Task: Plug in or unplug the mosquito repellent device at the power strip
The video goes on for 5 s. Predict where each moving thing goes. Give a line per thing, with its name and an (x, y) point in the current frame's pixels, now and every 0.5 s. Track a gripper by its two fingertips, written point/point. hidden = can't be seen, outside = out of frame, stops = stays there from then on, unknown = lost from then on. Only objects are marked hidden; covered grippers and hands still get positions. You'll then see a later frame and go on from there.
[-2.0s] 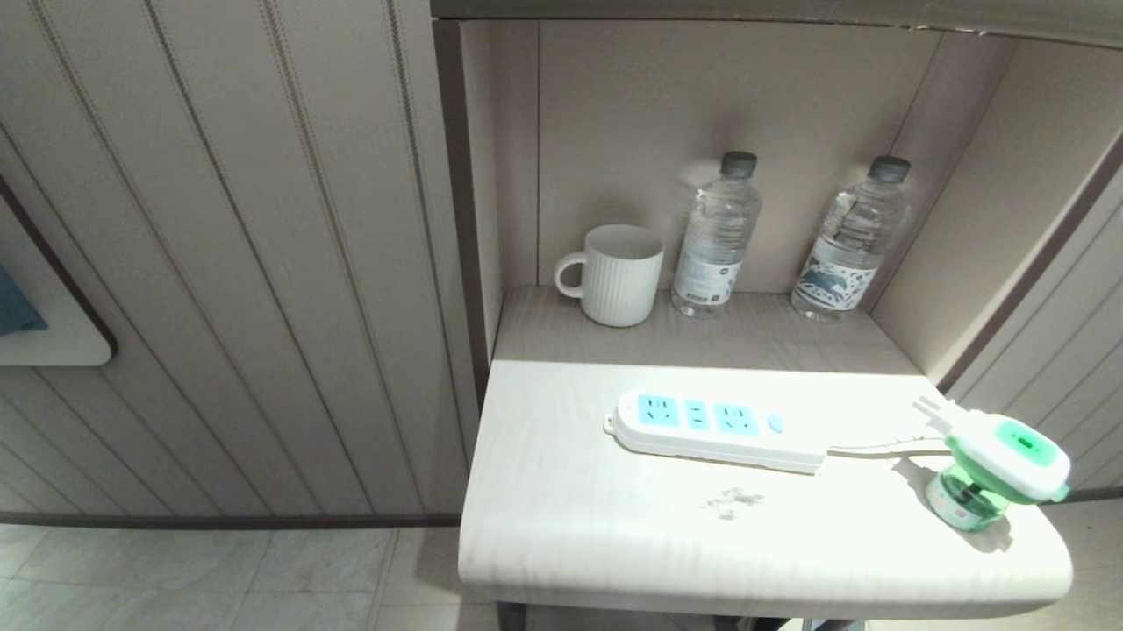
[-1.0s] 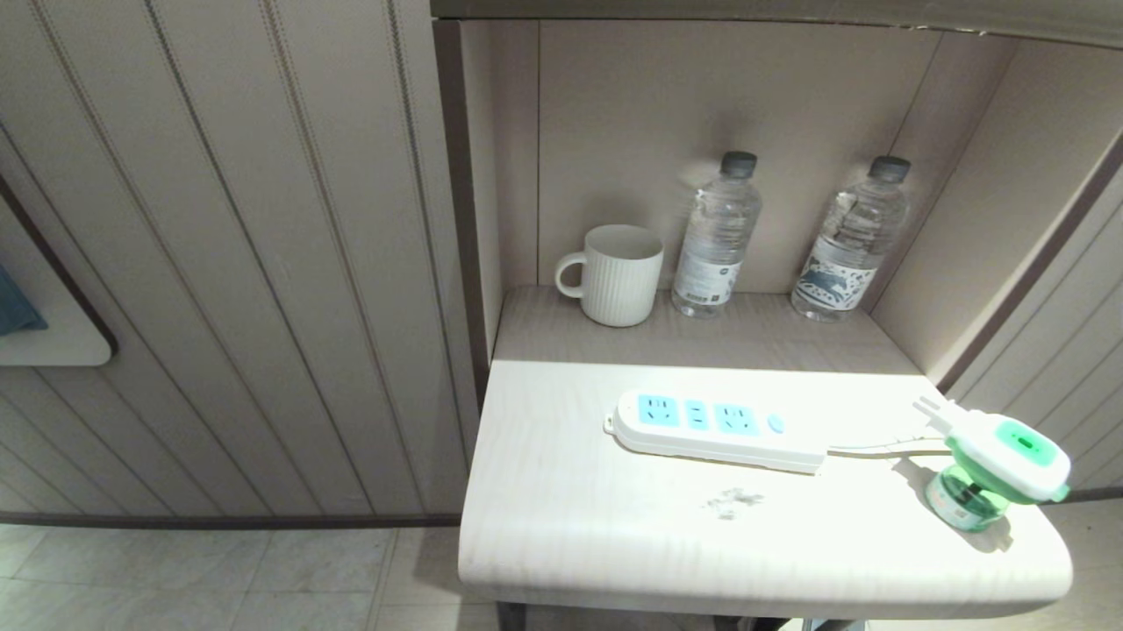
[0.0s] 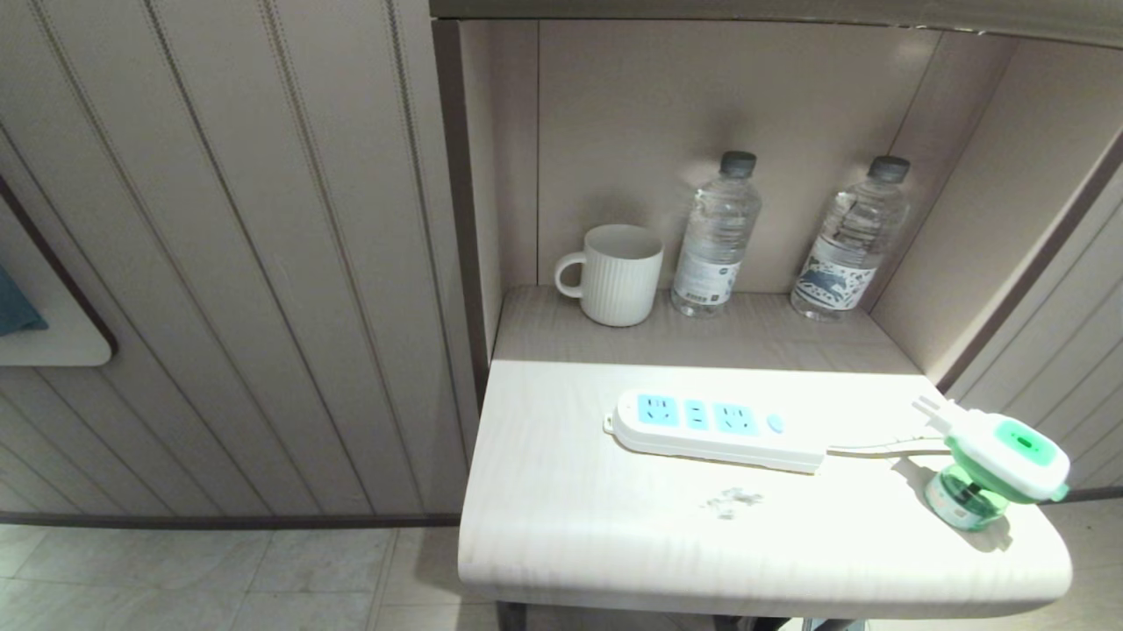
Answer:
robot's right gripper: outside outside outside outside (1046, 385)/outside (964, 334)/(1074, 314) (932, 346)/(1052, 327) (911, 399)/(1029, 388) (893, 412)/(1010, 406) (890, 433)/(1008, 427) (891, 448)/(1008, 444)

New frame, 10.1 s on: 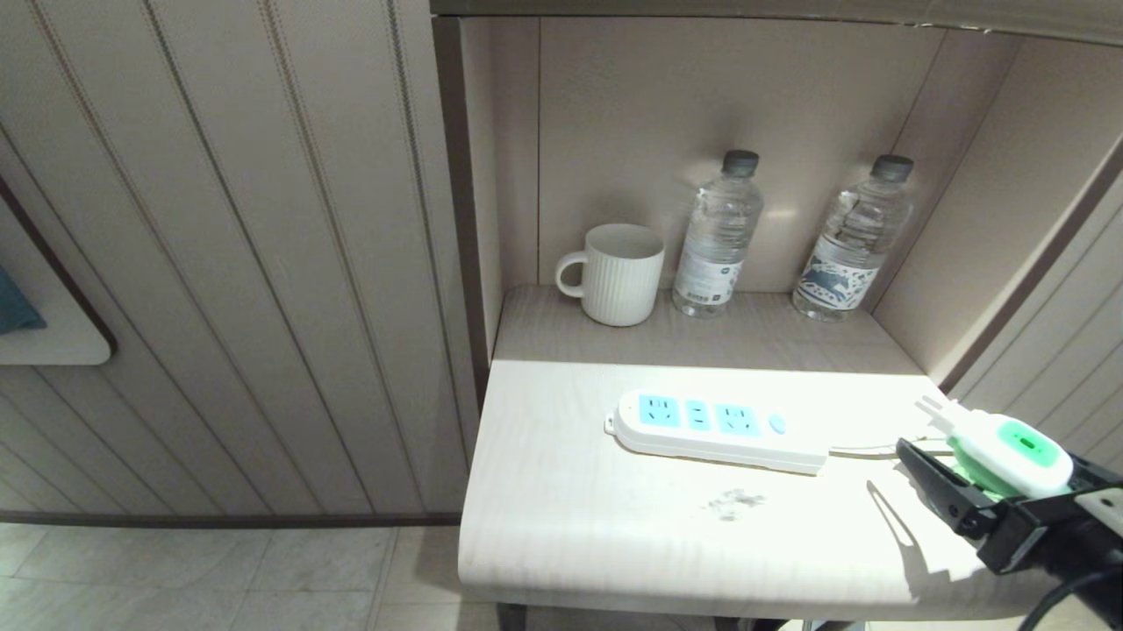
green and white mosquito repellent device: (995, 466) (995, 466) (993, 463) (989, 459) (979, 461) (996, 453) (1054, 425) (1113, 410) (1114, 414) (1108, 410) (1105, 412)
robot's right gripper: (888, 449)/(995, 435) (880, 444)/(985, 429) (874, 435)/(977, 421) (872, 432)/(976, 419) (892, 431)/(955, 423) (899, 430)/(960, 423) (946, 389)/(1010, 382) (1062, 382)/outside (1052, 431)/(1111, 416) (1009, 415)/(1066, 399) (1035, 430)/(1093, 403)

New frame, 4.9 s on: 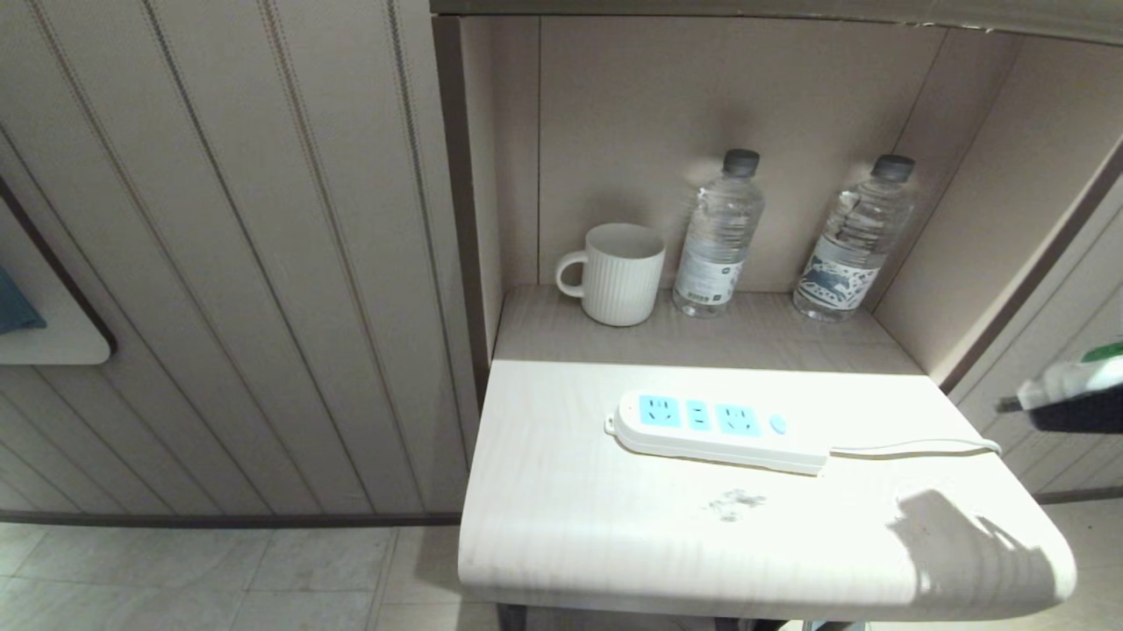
green and white mosquito repellent device: (1105, 407) (1091, 427) (1066, 444) (1046, 454) (1050, 458) (1053, 460) (1043, 462) (1014, 468) (973, 472) (898, 474) (823, 476)
robot's right gripper: (1028, 424)/(1088, 401) (1023, 457)/(1074, 422) (969, 473)/(1015, 433) (959, 485)/(1004, 443) (970, 490)/(1014, 446) (973, 494)/(1018, 448) (972, 495)/(1016, 448) (951, 500)/(995, 454) (884, 482)/(929, 441) (808, 488)/(834, 437) (781, 528)/(789, 466)

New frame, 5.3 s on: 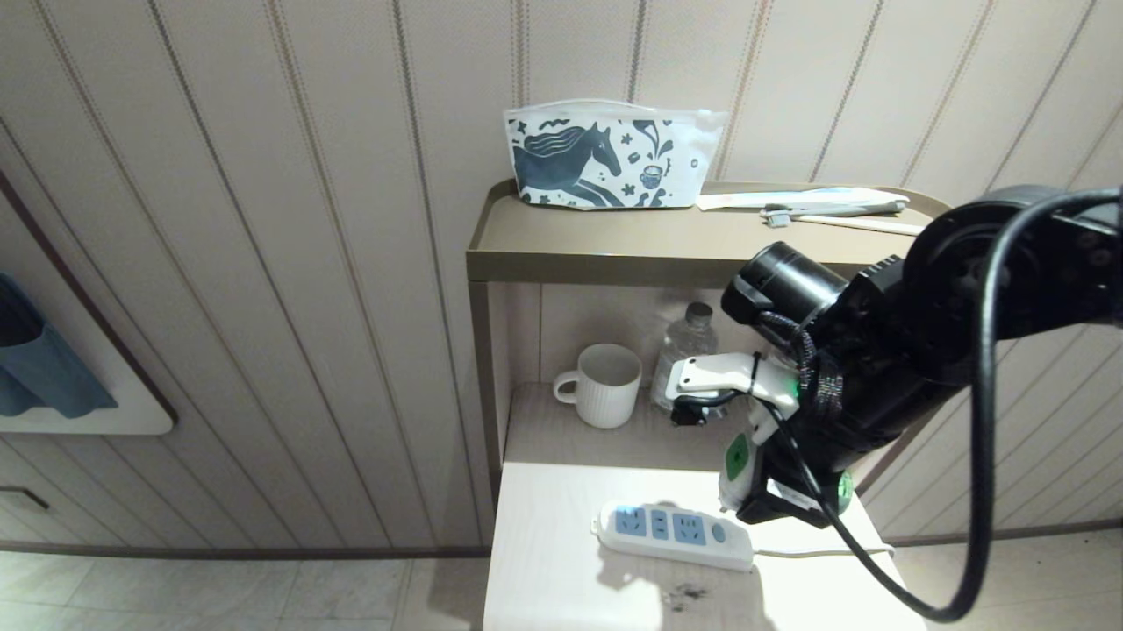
green and white mosquito repellent device: (783, 477) (785, 481) (788, 485) (753, 458) (760, 469) (752, 471) (745, 478) (729, 486) (704, 492) (700, 496) (684, 480)
robot's right gripper: (746, 519)/(753, 461) (731, 527)/(739, 469) (750, 527)/(762, 466) (716, 491)/(734, 439) (732, 507)/(745, 454) (718, 503)/(730, 450) (727, 522)/(737, 468) (703, 528)/(712, 474) (679, 534)/(688, 481) (682, 538)/(691, 488) (668, 517)/(678, 470)

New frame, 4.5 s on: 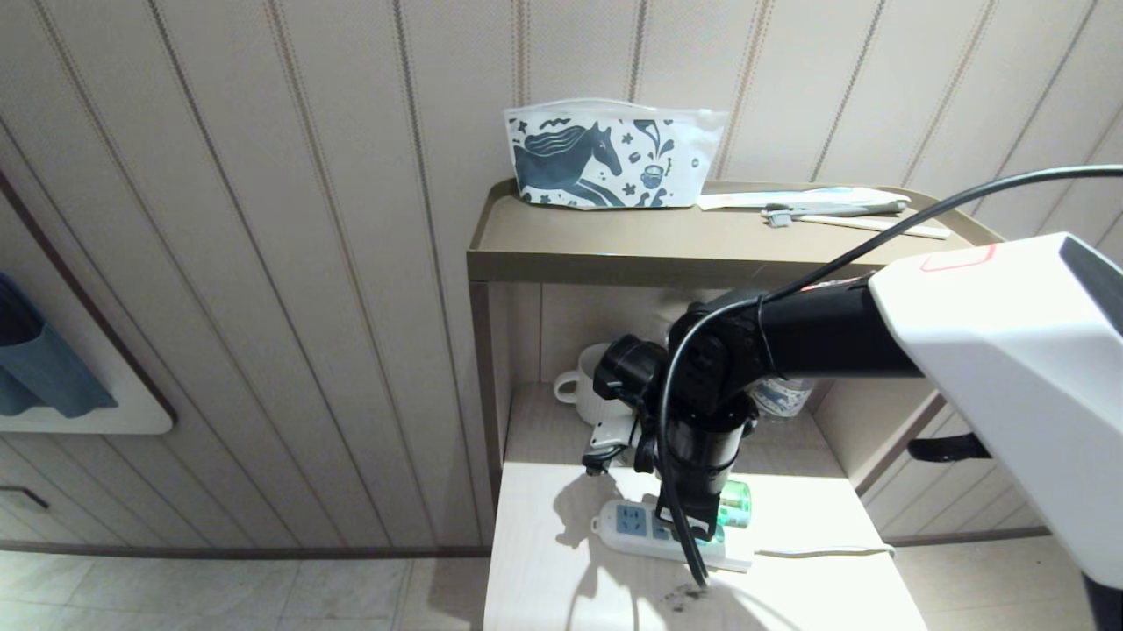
robot's right gripper: (682, 538)/(691, 487) (668, 517)/(677, 470) (673, 522)/(682, 474) (673, 528)/(681, 479) (671, 531)/(679, 482) (672, 532)/(680, 483) (673, 537)/(681, 488) (668, 539)/(679, 491) (668, 547)/(679, 500) stops

